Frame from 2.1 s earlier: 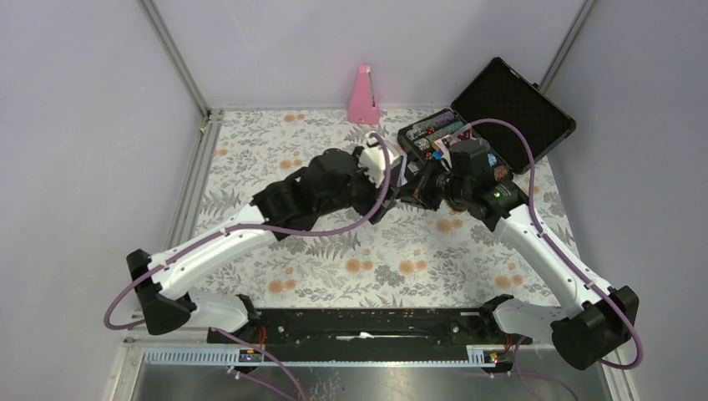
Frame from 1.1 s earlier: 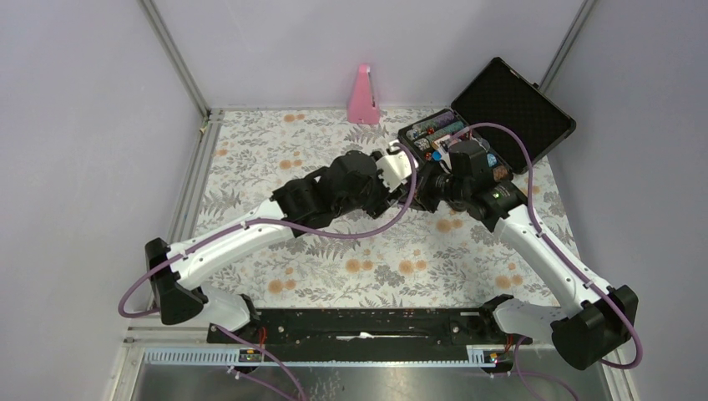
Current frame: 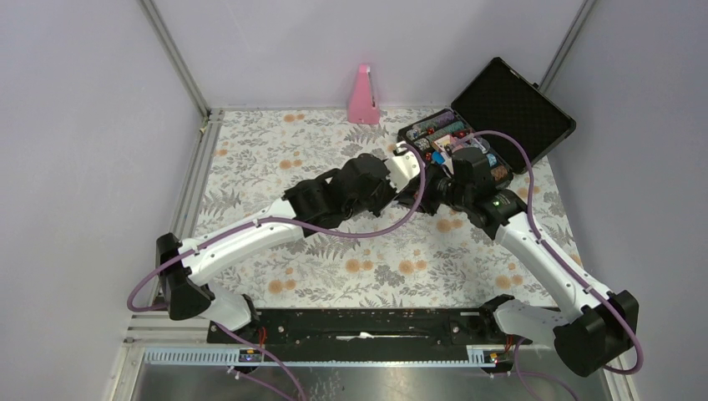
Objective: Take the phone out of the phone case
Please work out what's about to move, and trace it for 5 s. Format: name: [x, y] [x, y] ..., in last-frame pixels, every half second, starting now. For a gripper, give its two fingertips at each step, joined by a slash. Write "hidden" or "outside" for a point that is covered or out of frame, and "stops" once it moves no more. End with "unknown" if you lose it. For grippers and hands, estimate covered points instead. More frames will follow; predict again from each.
lavender phone case: hidden [407, 198] [407, 200] [411, 213] [412, 203] [412, 225] [416, 231] stops
light blue phone with black screen: hidden [406, 198] [404, 199] [384, 193] [362, 176] [345, 170] hidden [373, 206] [372, 223] [372, 234] [372, 234]
robot's left gripper: [387, 185]/[391, 190] [393, 191]/[394, 192] [399, 198]/[400, 199] [370, 183]/[371, 183] [350, 172]/[351, 173] [335, 173]/[337, 173] [354, 202]/[355, 203] [370, 209]/[371, 210] [377, 236]/[378, 239] [371, 239]/[384, 260] [374, 223]/[398, 248]
robot's right gripper: [390, 197]/[391, 198] [396, 202]/[396, 203] [402, 208]/[402, 209] [426, 235]/[426, 235] [423, 220]/[424, 220] [422, 241]/[423, 241] [422, 231]/[442, 235] [450, 224]/[471, 232] [468, 216]/[486, 226] [461, 213]/[477, 224] [461, 216]/[476, 228]

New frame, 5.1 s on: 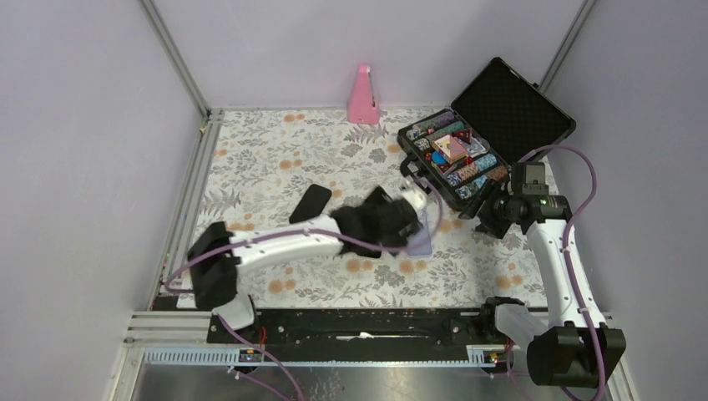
black phone case: [310, 207] [310, 207] [310, 207] [309, 207] [308, 208] [312, 210] [318, 209] [326, 200] [338, 199] [340, 193] [345, 170]
dark teal phone with black screen: [310, 207] [310, 207] [310, 207] [309, 207] [308, 208] [312, 210] [318, 209] [326, 200] [338, 199] [340, 193] [345, 170]
robot's left gripper: [369, 212]/[396, 236] [292, 169]/[324, 172] [296, 193]/[324, 197] [297, 198]/[325, 204] [301, 201]/[323, 206] [300, 212]/[329, 214] [307, 214]/[328, 215] [316, 203]/[338, 198] [331, 204]/[349, 193] [327, 200]/[352, 184] [296, 144]/[317, 132]
robot's right gripper: [460, 216]/[476, 228] [452, 212]/[477, 231] [442, 215]/[464, 233] [441, 216]/[464, 233] [441, 214]/[463, 232] [441, 213]/[462, 232] [434, 215]/[455, 231] [378, 221]/[399, 227] [341, 212]/[358, 215] [342, 204]/[344, 204] [354, 182]/[356, 183]

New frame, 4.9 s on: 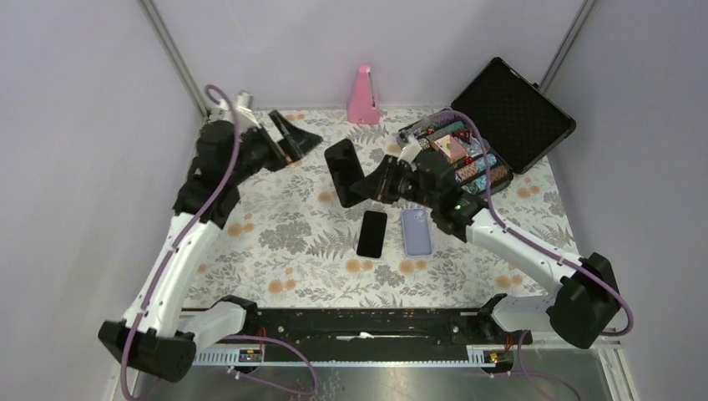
black phone case: [345, 173] [341, 149] [337, 148] [337, 155] [337, 150] [336, 138] [334, 135] [335, 136] [337, 131] [343, 116] [351, 102]
dark teal phone with black screen: [345, 173] [341, 149] [337, 148] [337, 155] [337, 150] [336, 138] [334, 135] [335, 136] [337, 131] [343, 116] [351, 102]
robot's left gripper: [299, 149]/[321, 137] [323, 150]/[328, 132] [336, 149]/[335, 136] [341, 152]/[340, 149] [341, 149]/[341, 147] [339, 133]/[338, 131] [337, 131]/[336, 128] [339, 133]/[338, 130] [338, 132]/[337, 129] [348, 113]/[346, 111] [356, 97]/[354, 95]
robot's right gripper: [352, 187]/[354, 187] [350, 161]/[350, 162] [344, 163]/[344, 164] [344, 168]/[344, 170] [355, 169]/[358, 181] [361, 151]/[360, 158] [363, 138]/[358, 147] [362, 144]/[358, 151] [358, 145]/[357, 147] [364, 123]/[362, 125] [375, 111]/[372, 113]

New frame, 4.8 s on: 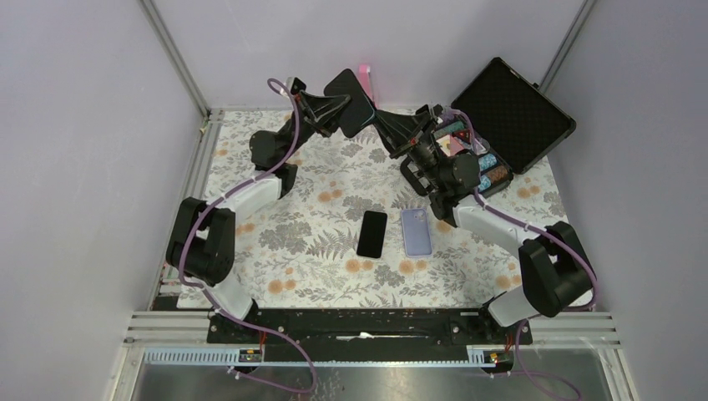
black phone case: [350, 103] [354, 100] [362, 119] [370, 139] [372, 142] [372, 142] [372, 146] [366, 151] [369, 159] [377, 184] [378, 191]
dark teal phone with black screen: [350, 103] [354, 100] [362, 119] [370, 139] [372, 142] [372, 142] [372, 146] [366, 151] [369, 159] [377, 184] [378, 191]
robot's left gripper: [355, 100]/[353, 98] [359, 93]/[357, 91] [372, 110]/[371, 108] [382, 131]/[381, 128] [385, 137]/[384, 134] [384, 134]/[383, 132] [384, 140]/[383, 137] [378, 145]/[378, 143] [375, 155]/[374, 141] [369, 159]/[368, 151] [374, 176]/[374, 173]
robot's right gripper: [373, 113]/[370, 115] [375, 112]/[372, 115] [363, 148]/[364, 150] [378, 165]/[380, 166] [401, 161]/[401, 161] [377, 183]/[396, 182] [372, 161]/[378, 166] [387, 134]/[389, 140] [381, 133]/[381, 134] [382, 152]/[382, 153] [378, 162]/[379, 162]

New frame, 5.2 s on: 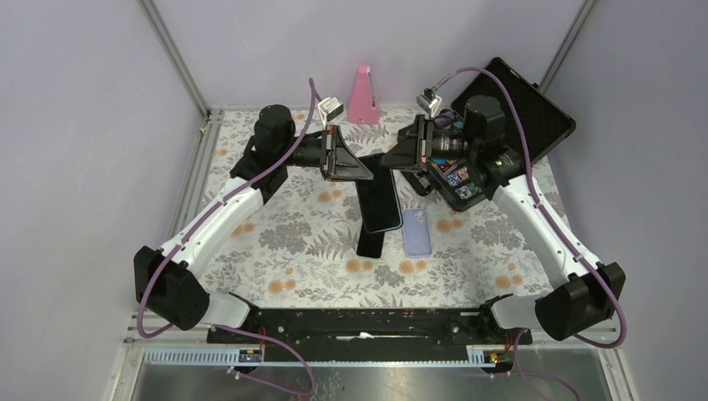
black phone case: [378, 193] [379, 162] [381, 130] [383, 128] [376, 128] [375, 130] [379, 136] [381, 131] [381, 124] [384, 128] [383, 138]
dark teal phone with black screen: [378, 193] [379, 162] [381, 130] [383, 128] [376, 128] [375, 130] [379, 136] [381, 131] [381, 124] [384, 128] [383, 138]
robot's left gripper: [373, 176]/[374, 176] [370, 149]/[370, 147] [368, 120]/[368, 118] [368, 121]/[368, 118] [360, 121]/[359, 118] [359, 129]/[358, 126] [363, 134]/[363, 131] [367, 132]/[367, 128] [365, 113]/[364, 110] [370, 118]/[369, 116] [371, 128]/[371, 124]
robot's right gripper: [378, 162]/[378, 163] [382, 151]/[389, 161] [386, 150]/[388, 158] [390, 144]/[390, 147] [386, 145]/[386, 147] [382, 151]/[383, 150] [384, 158]/[386, 155] [390, 154]/[391, 155] [390, 146]/[388, 154] [393, 130]/[391, 141] [390, 142]/[389, 143]

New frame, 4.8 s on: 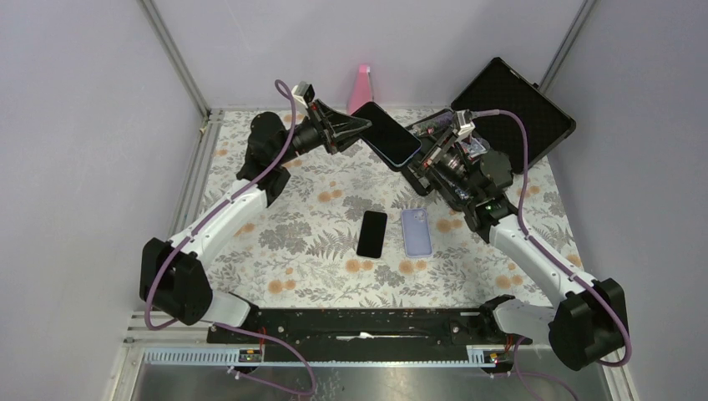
black phone case: [386, 135] [376, 145] [336, 146] [329, 158] [335, 185] [337, 195] [337, 196] [337, 197] [331, 205] [321, 182] [326, 185]
dark teal phone with black screen: [386, 135] [376, 145] [336, 146] [329, 158] [335, 185] [337, 194] [337, 194] [336, 195] hidden hidden hidden
robot's left gripper: [372, 126]/[372, 122] [359, 141]/[360, 130] [307, 165]/[329, 156] [259, 171]/[293, 166] [314, 173]/[334, 188] [330, 188]/[345, 202] [333, 190]/[338, 194] [329, 187]/[337, 194] [319, 179]/[320, 180] [266, 155]/[268, 156] [274, 189]/[276, 189]
robot's right gripper: [390, 140]/[390, 141] [378, 148]/[378, 149] [342, 148]/[341, 150] [335, 153]/[334, 155] [337, 189]/[338, 191] [334, 195]/[335, 197] [333, 197]/[334, 199] [333, 198]/[334, 200] [334, 205]/[335, 207] [330, 183]/[332, 184] [326, 186]/[336, 193]

